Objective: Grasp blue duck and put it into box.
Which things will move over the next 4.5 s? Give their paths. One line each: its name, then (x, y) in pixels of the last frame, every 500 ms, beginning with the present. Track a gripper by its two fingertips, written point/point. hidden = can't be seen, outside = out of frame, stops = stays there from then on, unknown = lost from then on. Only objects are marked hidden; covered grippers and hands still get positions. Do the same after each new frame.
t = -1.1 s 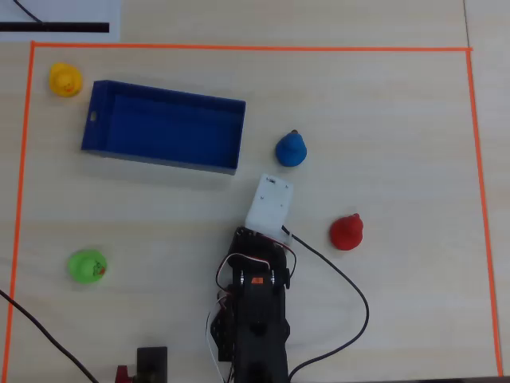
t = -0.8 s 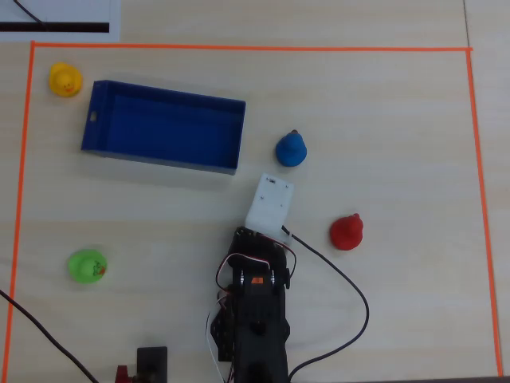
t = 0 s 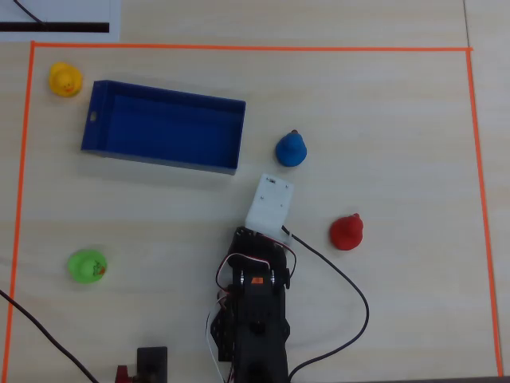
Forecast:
blue rubber duck: (291, 149) (291, 149) (291, 149) hidden (291, 149) hidden hidden hidden hidden (140, 126)
gripper: (254, 235)/(249, 233) (256, 235)/(250, 233) (269, 210)/(254, 203) (305, 142)/(263, 125) (314, 155)/(274, 138) (307, 158)/(278, 143) (311, 135)/(306, 129) (174, 133)/(168, 127) (191, 143)/(154, 115) (264, 159)/(264, 159)

